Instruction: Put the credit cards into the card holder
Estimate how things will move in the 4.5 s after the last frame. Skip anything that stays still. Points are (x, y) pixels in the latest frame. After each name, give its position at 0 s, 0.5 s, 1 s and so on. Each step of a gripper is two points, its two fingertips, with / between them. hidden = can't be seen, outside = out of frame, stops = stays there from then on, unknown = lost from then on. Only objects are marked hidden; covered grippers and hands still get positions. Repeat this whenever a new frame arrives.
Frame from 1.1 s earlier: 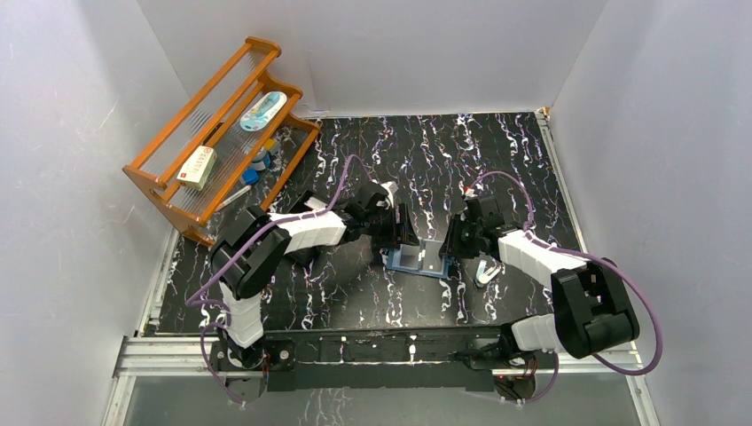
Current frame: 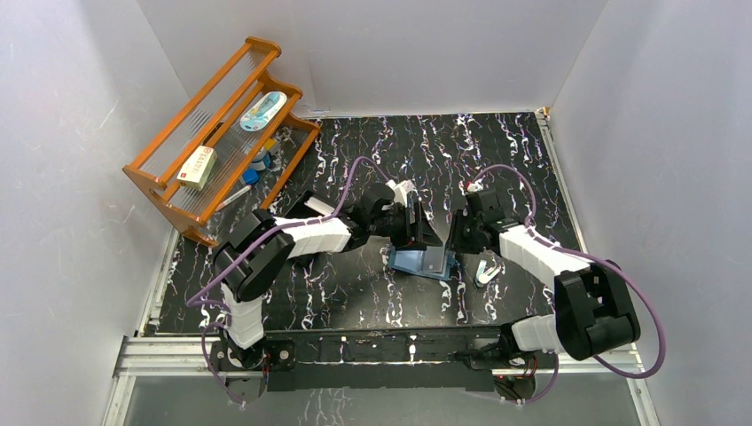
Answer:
robot's left gripper: (427, 247)/(441, 243) (404, 232)/(423, 231) (330, 199)/(350, 196) (305, 204)/(314, 195) (306, 212)/(313, 203) (307, 216)/(314, 208) (312, 211)/(318, 204) (313, 209)/(316, 205) (314, 207)/(315, 206) (308, 203)/(308, 202)
robot's right gripper: (447, 247)/(456, 248) (446, 235)/(462, 237) (441, 232)/(462, 234) (441, 226)/(468, 229) stops

